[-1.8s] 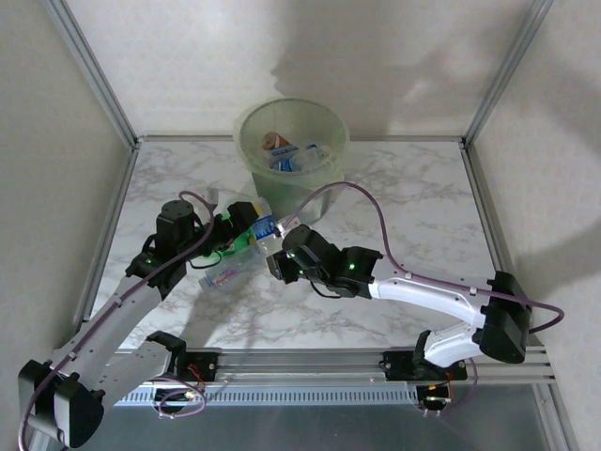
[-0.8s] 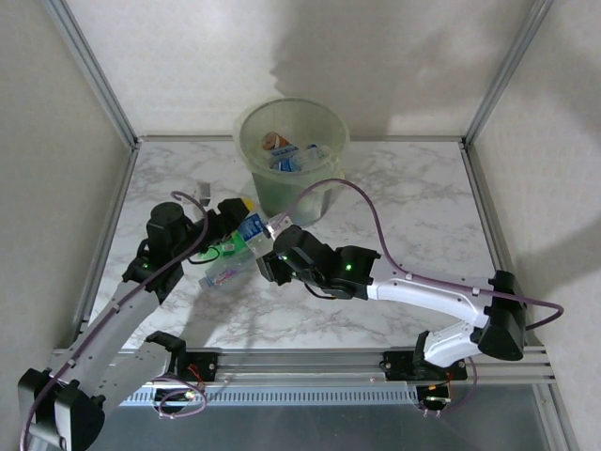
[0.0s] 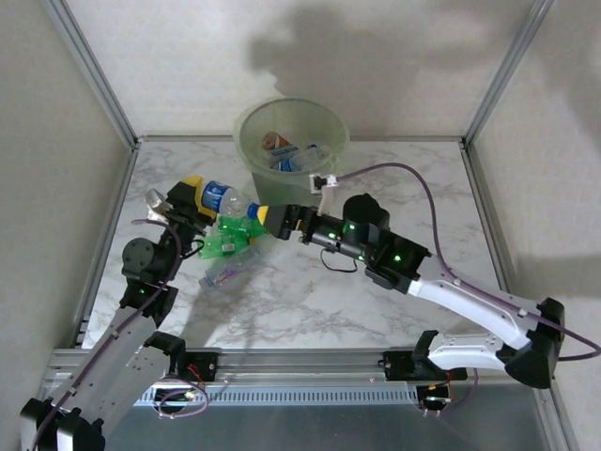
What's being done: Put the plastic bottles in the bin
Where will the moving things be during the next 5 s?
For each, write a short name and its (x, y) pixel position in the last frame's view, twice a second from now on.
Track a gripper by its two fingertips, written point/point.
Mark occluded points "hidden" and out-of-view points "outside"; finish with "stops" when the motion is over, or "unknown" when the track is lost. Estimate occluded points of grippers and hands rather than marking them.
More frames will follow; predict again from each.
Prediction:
clear bottle with blue label: (224, 199) (213, 195) (210, 193) (224, 181) (287, 128) (305, 133) (305, 142) stops
robot's left gripper: (210, 189)/(199, 178) (201, 184)/(186, 175) (199, 182)/(183, 174) (202, 183)/(185, 172) (193, 172)/(195, 150) (197, 193)/(208, 172) (191, 200)/(204, 179) (186, 230)/(197, 209) (188, 249)/(200, 227) (199, 264)/(219, 245) (218, 268)/(243, 256)
robot's right gripper: (260, 211)/(280, 212) (241, 205)/(250, 207) (237, 203)/(244, 205) (241, 204)/(246, 206) (306, 132)/(311, 135) (317, 127)/(328, 135) (323, 118)/(339, 128) (295, 186)/(314, 186) (296, 224)/(317, 224) stops

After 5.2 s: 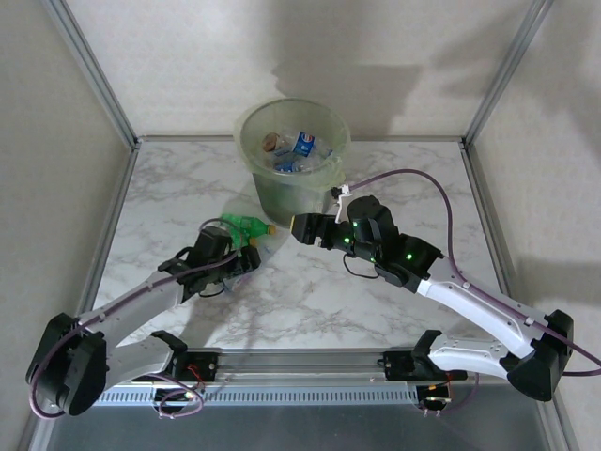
clear bottle with white cap: (245, 267) (257, 276) (257, 285) (258, 282) (261, 273) (282, 236) (293, 241) (296, 248) (289, 289) (270, 304) (239, 339)
robot's left gripper: (228, 266)/(254, 257) (240, 280)/(266, 276) (246, 287)/(267, 287) (247, 282)/(266, 282) (251, 272)/(266, 272) (276, 243)/(291, 248) (285, 244)/(300, 253) (280, 236)/(308, 252) (244, 211)/(273, 210) (235, 229)/(257, 218) (223, 234)/(242, 219)
robot's right gripper: (293, 222)/(316, 223) (294, 220)/(319, 222) (298, 220)/(323, 223) (311, 212)/(335, 219) (316, 209)/(339, 217) (300, 206)/(322, 216) (292, 209)/(312, 217) (295, 209)/(310, 215) (312, 205)/(333, 213) (295, 289)/(329, 286) (261, 318)/(294, 301)

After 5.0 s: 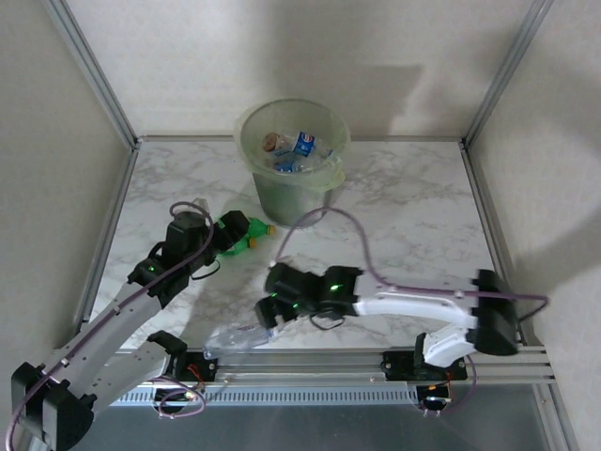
clear bottle with white cap: (239, 339) (230, 327) (227, 318) (229, 309) (230, 307) (230, 307) (233, 276) (239, 224) (285, 125) (282, 118) (271, 136)
robot's left gripper: (225, 233)/(244, 218) (210, 243)/(220, 222) (206, 240)/(213, 218) (201, 240)/(208, 219) (197, 236)/(205, 214) (193, 244)/(201, 220) (192, 245)/(200, 221) (187, 242)/(195, 218) (187, 244)/(196, 220) (188, 247)/(197, 223) (188, 250)/(197, 225)
robot's right gripper: (265, 313)/(298, 298) (237, 336)/(257, 304) (233, 330)/(246, 300) (232, 317)/(244, 296) (230, 311)/(246, 287) (234, 318)/(245, 299) (236, 313)/(244, 299) (239, 261)/(251, 250) (289, 116)/(306, 116) (271, 129)/(286, 132) (263, 128)/(288, 134)

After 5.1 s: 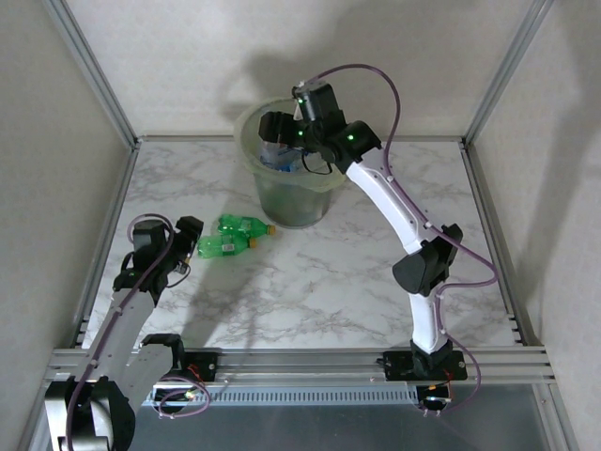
light green bottle: (225, 245) (225, 245) (225, 245) (225, 245) (225, 246) (226, 247) (227, 246) (227, 240) (227, 229) (226, 218) (230, 216)
robot's left gripper: (188, 250)/(198, 225) (191, 254)/(200, 227) (201, 262)/(211, 236) (204, 259)/(212, 238) (200, 256)/(210, 236) (194, 245)/(212, 225) (197, 246)/(216, 227) (204, 248)/(220, 233) (202, 243)/(215, 229) (204, 217)/(211, 201) (213, 210)/(217, 193)
robot's right gripper: (265, 128)/(289, 134) (247, 191)/(274, 185) (277, 215)/(302, 211) (278, 219)/(303, 217) (280, 220)/(305, 218) (280, 220)/(307, 218) (281, 222)/(309, 219) (282, 222)/(309, 220) (282, 222)/(309, 220) (264, 235)/(287, 231) (249, 238)/(266, 236)

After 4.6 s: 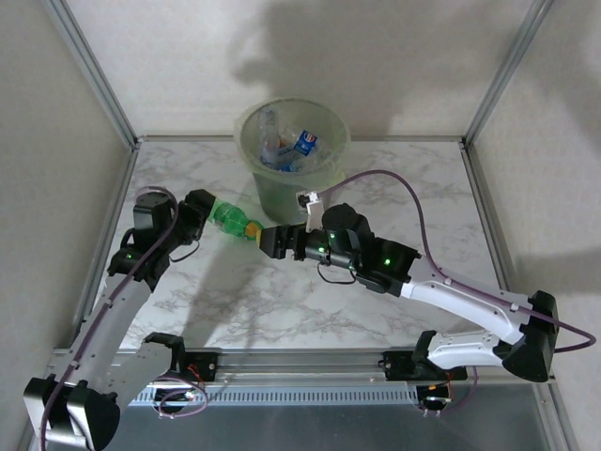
light green bottle: (226, 216) (231, 216) (242, 200) (261, 163) (280, 128) (311, 112) (320, 119) (320, 129) stops
robot's left gripper: (206, 214)/(212, 197) (215, 208)/(218, 192) (220, 207)/(223, 191) (220, 209)/(225, 188) (207, 199)/(220, 176) (203, 206)/(216, 184) (201, 209)/(214, 188) (202, 219)/(215, 196) (202, 226)/(214, 201) (213, 232)/(224, 209) (220, 234)/(232, 211)
robot's right gripper: (258, 235)/(280, 232) (247, 238)/(265, 236) (250, 231)/(261, 231) (252, 230)/(260, 229) (301, 143)/(309, 144) (323, 120)/(331, 122) (319, 128)/(341, 133) (328, 116)/(338, 118) (313, 125)/(322, 127) (284, 201)/(301, 197) (284, 222)/(305, 218)

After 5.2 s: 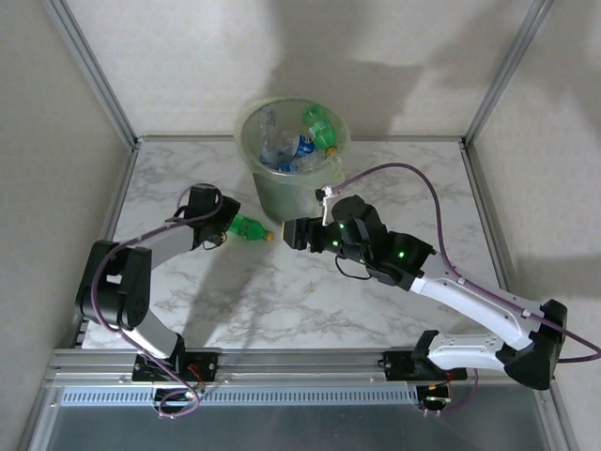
dark green bottle: (244, 227) (244, 228) (240, 225) (245, 201) (286, 160) (304, 147) (302, 152) (300, 152) stops
robot's left gripper: (223, 230)/(235, 208) (227, 230)/(237, 213) (226, 229)/(235, 214) (203, 171)/(210, 154) (273, 128)/(284, 111) (229, 130)/(251, 101) (148, 197)/(171, 170) (156, 216)/(180, 190) (144, 213)/(170, 188) (148, 240)/(177, 221) (162, 225)/(194, 214)
robot's right gripper: (285, 226)/(306, 223) (289, 226)/(311, 224) (291, 224)/(313, 222) (324, 208)/(345, 209) (353, 209)/(372, 214) (362, 201)/(390, 210) (329, 166)/(337, 168) (320, 145)/(327, 146) (352, 136)/(388, 141) (430, 229)/(463, 245) (412, 224)/(444, 232)

